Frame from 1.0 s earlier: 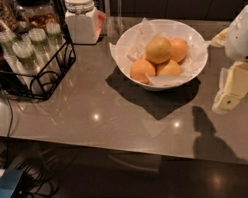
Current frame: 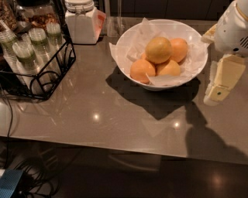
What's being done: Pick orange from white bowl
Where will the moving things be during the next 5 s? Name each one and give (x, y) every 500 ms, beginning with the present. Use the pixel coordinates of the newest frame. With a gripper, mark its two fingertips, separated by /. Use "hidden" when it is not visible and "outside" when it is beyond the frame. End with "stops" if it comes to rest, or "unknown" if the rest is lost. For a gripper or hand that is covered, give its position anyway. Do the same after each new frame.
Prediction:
yellowish orange: (159, 50) (159, 50) (159, 50) (159, 50) (159, 50) (159, 50) (159, 50) (159, 50) (159, 50) (159, 48) (159, 45)
robot gripper: (210, 102)/(202, 39) (198, 92)/(190, 35) (186, 82)/(177, 31) (178, 78)/(170, 30) (170, 73)/(163, 29) (164, 70)/(157, 30) (159, 69)/(152, 32) (157, 68)/(151, 35) (153, 63)/(150, 42) (154, 61)/(149, 39) (154, 59)/(149, 35)

